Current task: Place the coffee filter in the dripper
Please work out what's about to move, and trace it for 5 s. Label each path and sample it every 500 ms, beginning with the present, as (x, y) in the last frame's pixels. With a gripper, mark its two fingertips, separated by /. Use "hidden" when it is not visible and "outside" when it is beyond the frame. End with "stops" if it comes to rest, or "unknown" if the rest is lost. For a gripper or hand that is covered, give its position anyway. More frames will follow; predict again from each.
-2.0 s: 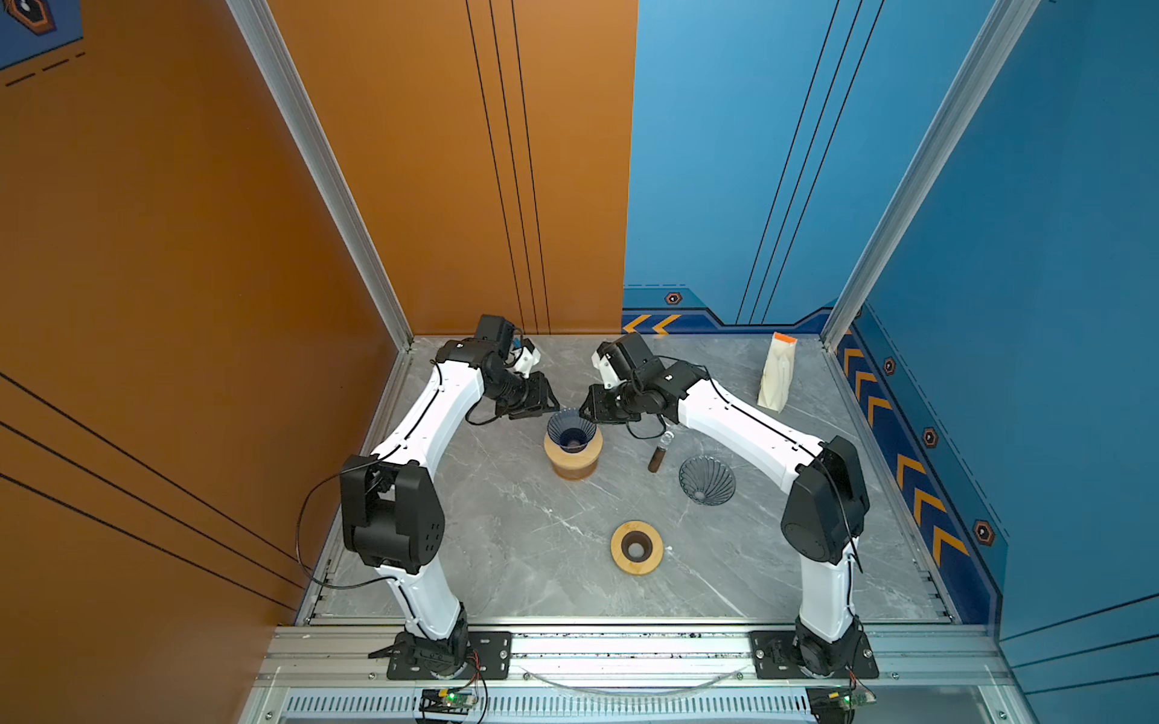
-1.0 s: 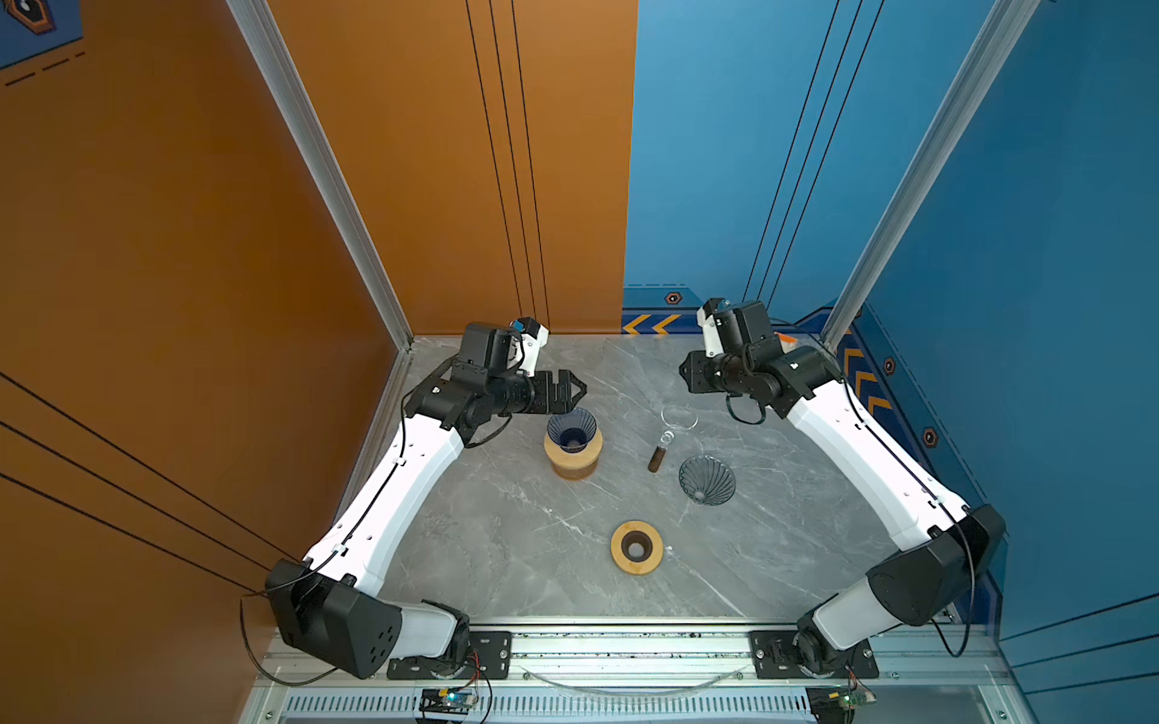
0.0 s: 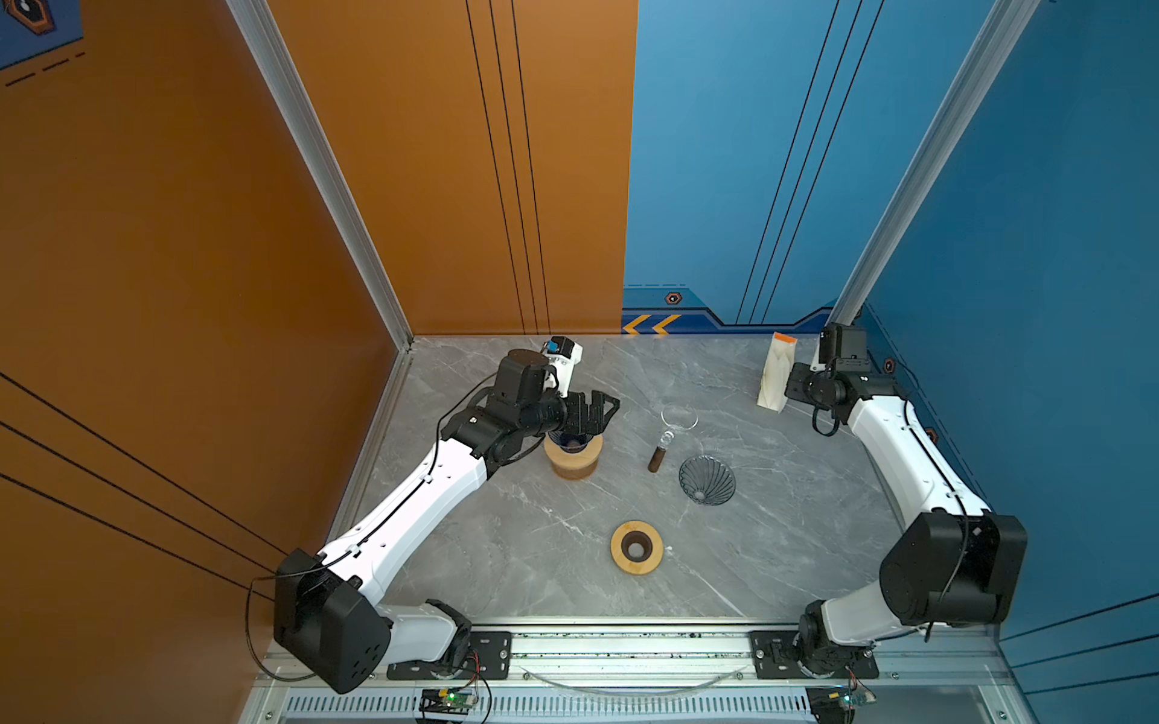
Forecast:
robot's right gripper: (798, 383)/(807, 386) (785, 390)/(791, 391) (778, 385)/(784, 387) (784, 360)/(791, 361) (783, 357)/(788, 358) (783, 355)/(787, 355) (783, 358)/(784, 358) (785, 359)/(786, 359) (791, 362)/(792, 362) stops

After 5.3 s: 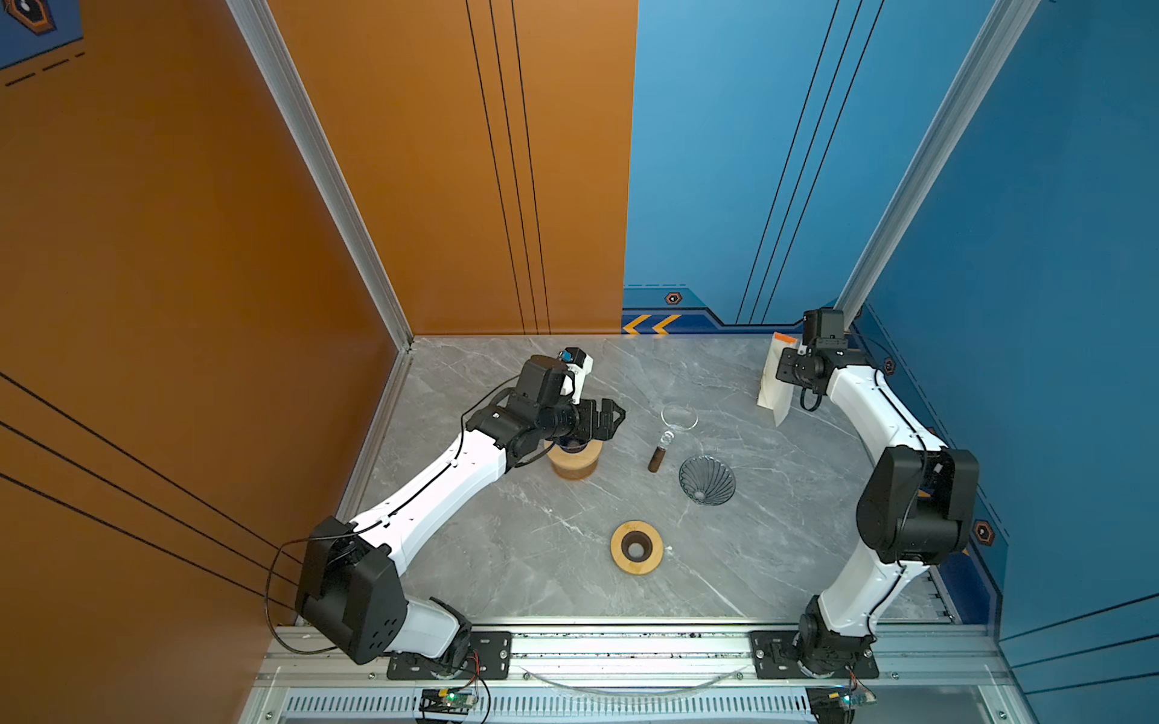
white paper coffee filter: (782, 389) (782, 389) (782, 389) (782, 389) (782, 389) (784, 387) (787, 384) (773, 384) (712, 392) (650, 399) (604, 408)
robot's left gripper: (585, 411)/(625, 416) (590, 410)/(630, 417) (593, 407)/(633, 415) (594, 406)/(634, 414) (595, 408)/(636, 416) (597, 409)/(637, 417) (596, 408)/(637, 416) (595, 404)/(635, 412) (580, 400)/(623, 409) (552, 414)/(597, 420) (533, 421)/(571, 420)
robot's right gripper: (792, 369)/(802, 371) (797, 392)/(806, 394) (791, 400)/(799, 402) (787, 398)/(795, 400) (786, 396)/(791, 397) (790, 393)/(791, 393) (797, 384)/(797, 385) (777, 379)/(777, 379) (722, 384)/(723, 384) (653, 395)/(654, 395) (599, 405)/(600, 405)

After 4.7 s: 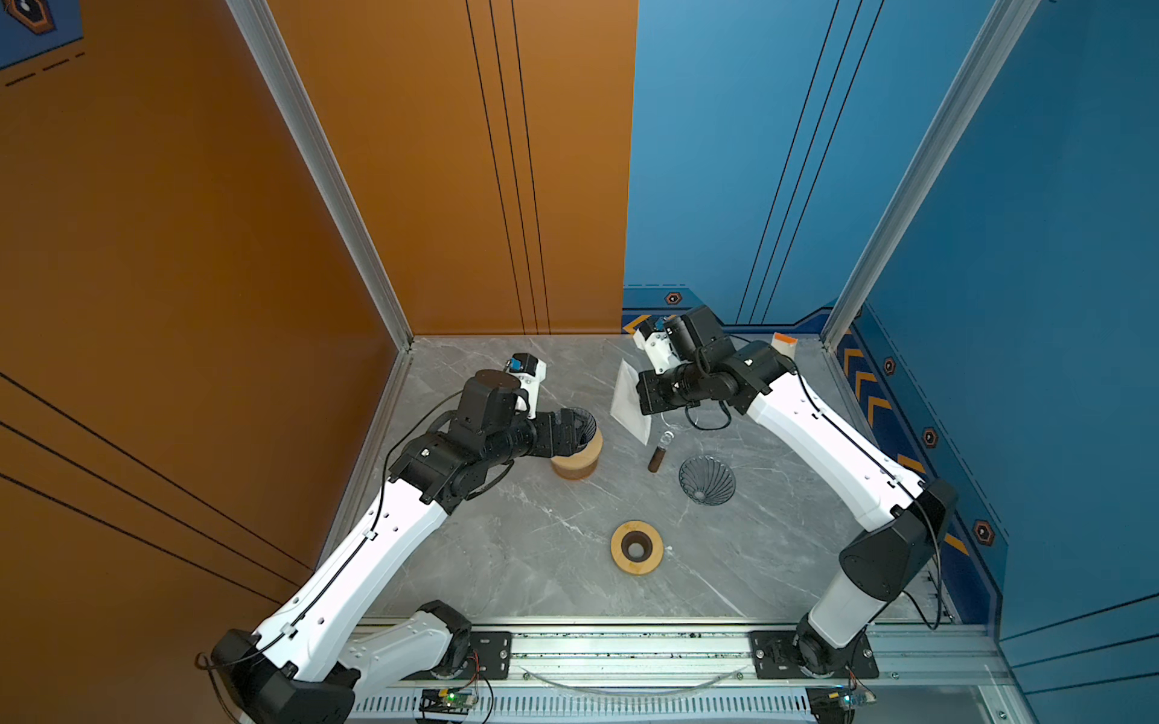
white paper coffee filter: (630, 402) (590, 411) (581, 411) (581, 414) (578, 418) stops
robot's left gripper: (540, 419)/(585, 421) (538, 424)/(574, 421) (540, 422)/(572, 418) (540, 416)/(572, 408) (540, 417)/(571, 408) (541, 416)/(570, 405) (544, 421)/(568, 412) (540, 429)/(563, 421) (540, 435)/(562, 428) (542, 424)/(566, 417) (547, 423)/(571, 416)
robot's right gripper: (632, 398)/(633, 398) (590, 407)/(591, 407) (580, 407)/(581, 407) (579, 410)/(580, 410) stops

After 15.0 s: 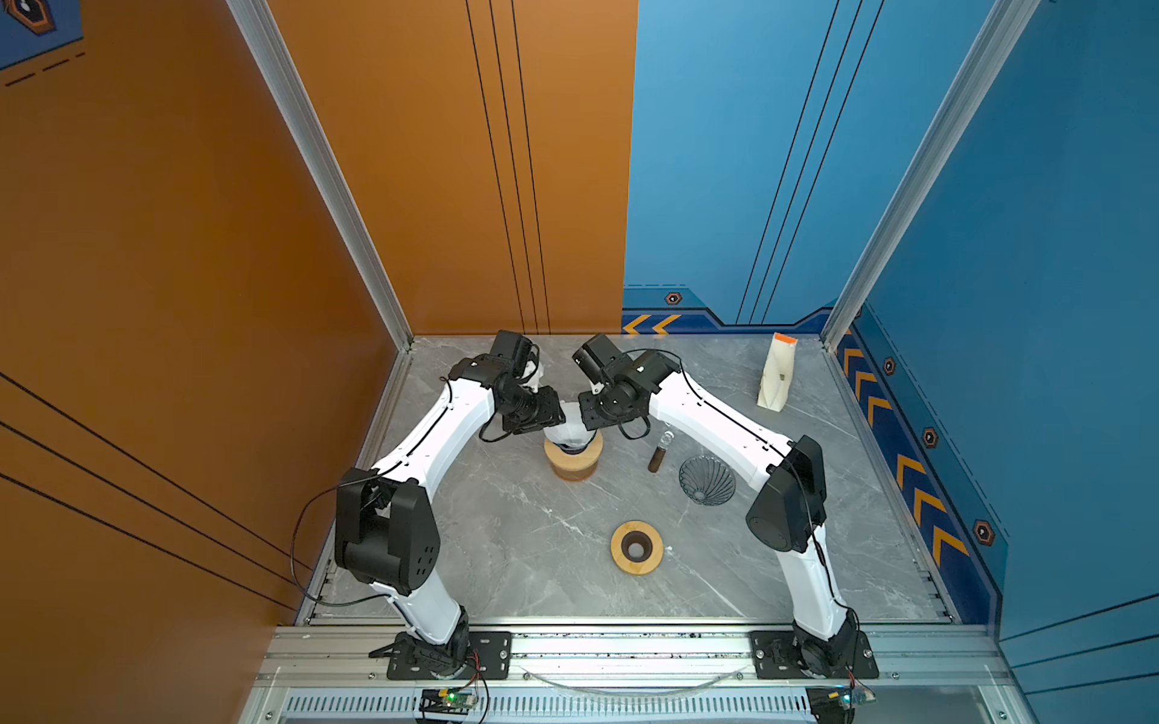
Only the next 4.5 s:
robot's left gripper: (543, 425)/(565, 420) (532, 409)/(559, 403) (542, 441)/(572, 440) (556, 492)/(591, 493) (569, 529)/(602, 523) (597, 546)/(623, 536) (610, 556)/(629, 546) (618, 554)/(633, 546) (628, 553)/(638, 547) (631, 549)/(638, 546)
robot's right gripper: (586, 418)/(606, 413) (597, 403)/(621, 398) (621, 438)/(648, 430) (659, 470)/(694, 459) (671, 494)/(714, 480) (677, 505)/(723, 490) stops

